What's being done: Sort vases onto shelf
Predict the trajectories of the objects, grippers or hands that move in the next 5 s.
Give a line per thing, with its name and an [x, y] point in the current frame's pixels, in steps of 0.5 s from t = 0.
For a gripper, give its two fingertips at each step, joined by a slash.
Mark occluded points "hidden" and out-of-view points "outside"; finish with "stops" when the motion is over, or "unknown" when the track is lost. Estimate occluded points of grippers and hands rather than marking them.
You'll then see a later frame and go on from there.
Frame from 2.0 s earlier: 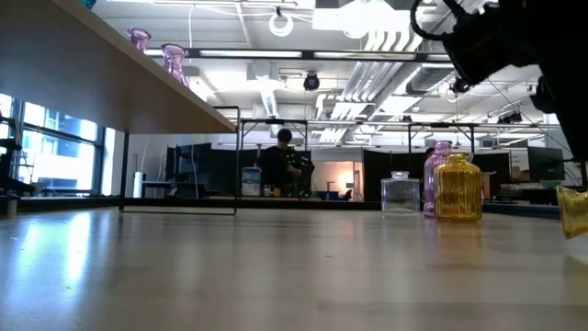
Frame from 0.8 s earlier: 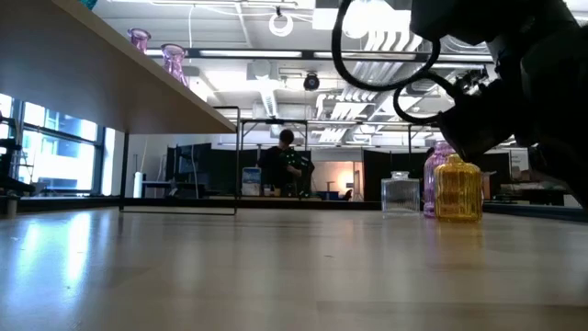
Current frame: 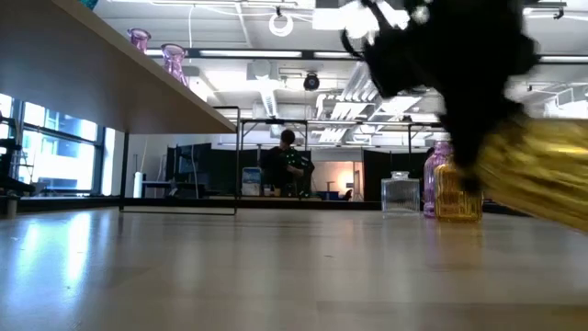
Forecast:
yellow ribbed glass vase: [549, 175] [306, 48] [224, 6] [172, 12] [119, 18] [117, 18] [115, 17] stops
robot's right gripper: [469, 182]/[476, 197] [262, 25]/[275, 44] outside outside outside outside outside outside outside outside outside

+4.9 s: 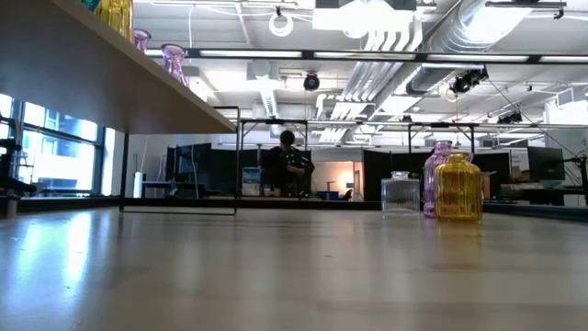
robot's right gripper: outside outside outside outside outside outside outside [171, 4]/[171, 4] [314, 18]/[314, 18] [375, 62]/[385, 65] [484, 96]/[494, 94]

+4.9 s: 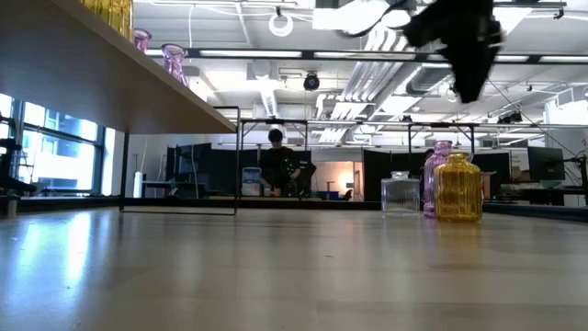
robot's right gripper: [462, 106]/[469, 103] [507, 62]/[523, 76] [434, 58]/[445, 74] [403, 41]/[414, 56] [402, 58]/[415, 70] [396, 120]/[410, 126] [392, 152]/[406, 154] [396, 154]/[406, 156] [396, 163]/[401, 167] [388, 174]/[392, 176] [380, 155]/[384, 157]

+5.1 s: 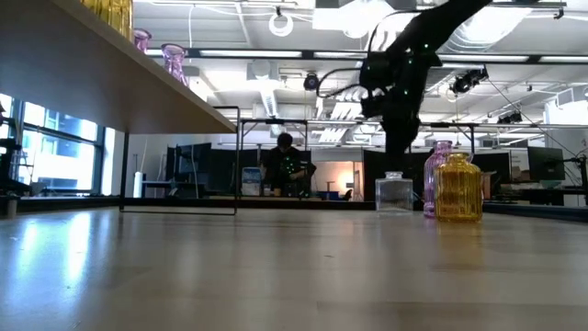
clear square glass vase: [394, 194] [388, 193] [383, 194] [378, 193] [326, 113] [266, 34] [212, 38] [184, 28] [180, 55] [182, 57] [184, 59]
robot's left gripper: outside outside outside outside outside outside outside outside outside [155, 8]/[155, 8] [173, 25]/[173, 24]
robot's right gripper: [385, 163]/[389, 165] [384, 183]/[387, 185] [381, 184]/[383, 185] [374, 180]/[376, 182] [326, 105]/[327, 110] outside [229, 11]/[228, 23] outside/[200, 12] [192, 31]/[194, 43] [197, 37]/[199, 49] [197, 37]/[199, 50]

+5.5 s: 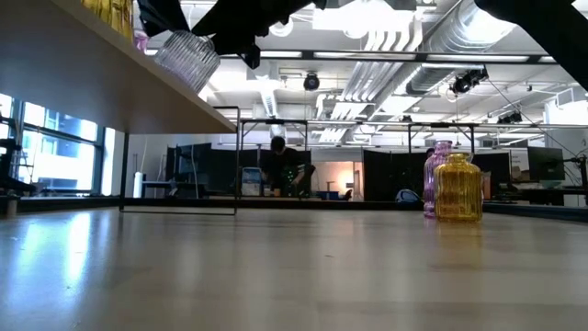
clear square glass vase: [187, 61] [185, 66] [183, 71] [187, 73] [175, 62] [168, 66] [169, 65] [169, 64] [168, 71] stops
robot's left gripper: [185, 27]/[185, 26] [179, 35]/[179, 34] [170, 37]/[170, 37] [174, 41]/[174, 41] [171, 20]/[171, 19] [170, 20]/[170, 20] [168, 18]/[168, 18] [171, 21]/[171, 21] [168, 17]/[168, 16] [168, 17]/[168, 16] [166, 12]/[166, 11]
robot's right gripper: [195, 35]/[198, 47] [184, 45]/[187, 57] [175, 41]/[178, 54] [178, 42]/[182, 54] [171, 30]/[175, 44] [162, 37]/[166, 52] [162, 35]/[167, 52] [160, 35]/[165, 48] [159, 41]/[165, 52] [156, 37]/[164, 53] outside/[168, 3]

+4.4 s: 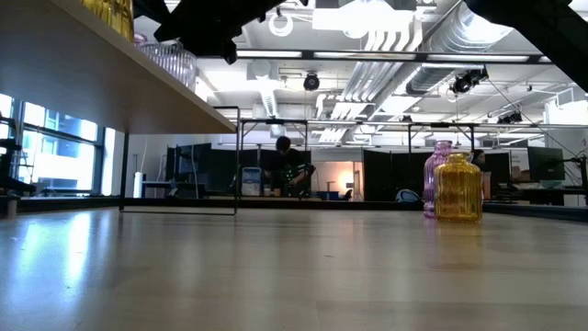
clear square glass vase: [167, 72] [167, 72] [167, 72] [167, 72] [167, 72] [162, 72] [160, 72] [160, 72] [157, 71] [148, 68] [144, 67]
robot's left gripper: [168, 17]/[168, 16] [168, 14]/[168, 14] outside outside stops
robot's right gripper: [157, 38]/[165, 53] [153, 2]/[163, 20] [165, 3]/[171, 11] [185, 21]/[185, 21] [192, 58]/[192, 58] [187, 86]/[187, 86] [193, 95]/[193, 95] [184, 87]/[184, 87] [181, 84]/[181, 84] [171, 74]/[171, 74] [173, 78]/[173, 78]

